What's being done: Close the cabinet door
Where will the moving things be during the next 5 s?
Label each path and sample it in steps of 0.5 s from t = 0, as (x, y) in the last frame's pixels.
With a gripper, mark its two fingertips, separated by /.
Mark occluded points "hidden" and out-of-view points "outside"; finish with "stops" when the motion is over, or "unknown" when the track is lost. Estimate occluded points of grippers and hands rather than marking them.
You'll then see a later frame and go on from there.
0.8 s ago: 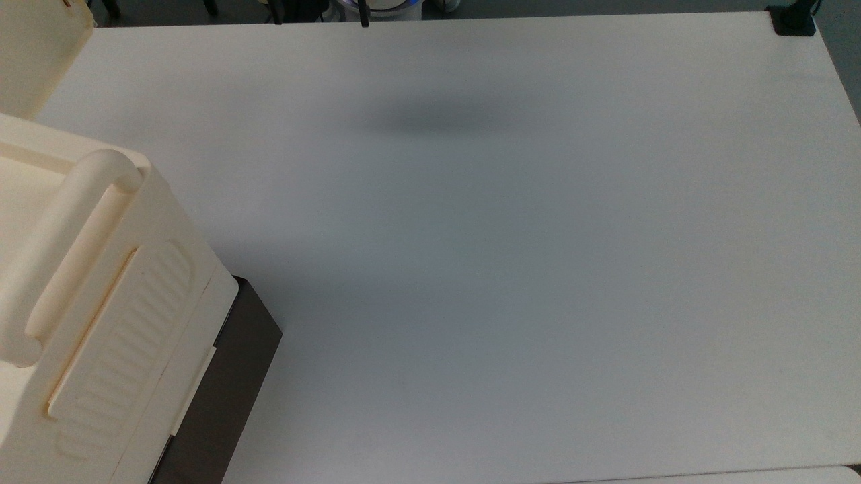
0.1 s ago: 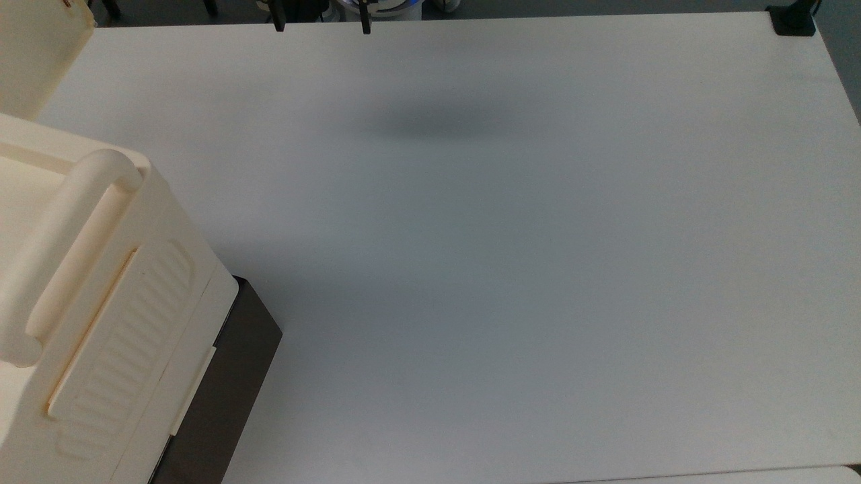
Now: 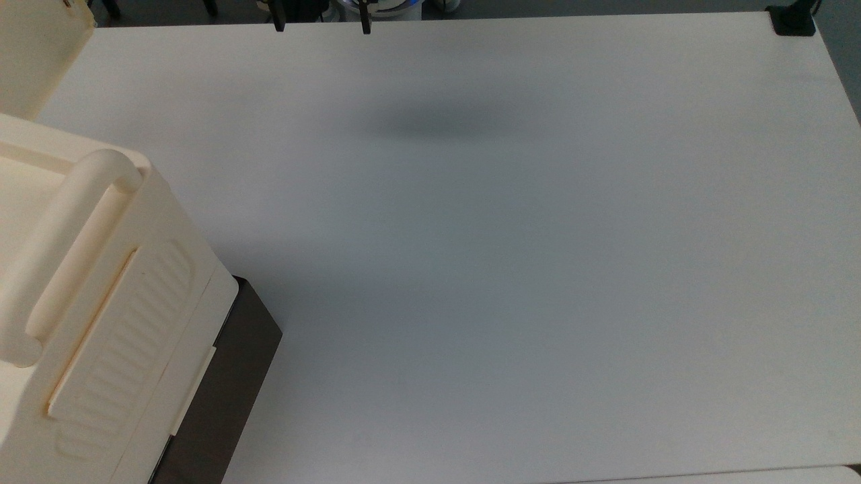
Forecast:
cream cabinet door: (30, 47) (30, 47) (30, 47) (30, 47) (30, 47) (30, 47) (30, 47) (39, 50) (73, 66) (100, 144) hidden
black gripper: (280, 30)/(366, 32) (266, 17)/(356, 17) outside outside outside outside outside outside outside (62, 132)/(74, 130) (73, 141)/(86, 139)

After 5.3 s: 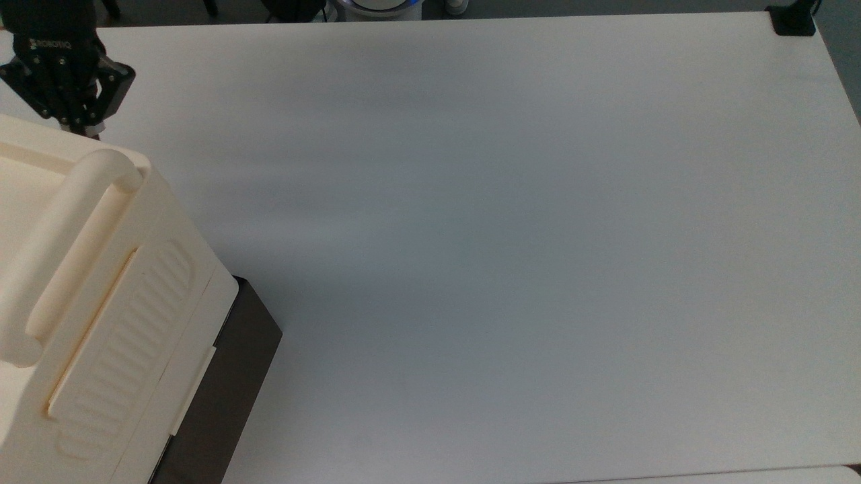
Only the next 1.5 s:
black gripper: (82, 148)/(95, 147) (155, 83)/(172, 81) outside outside

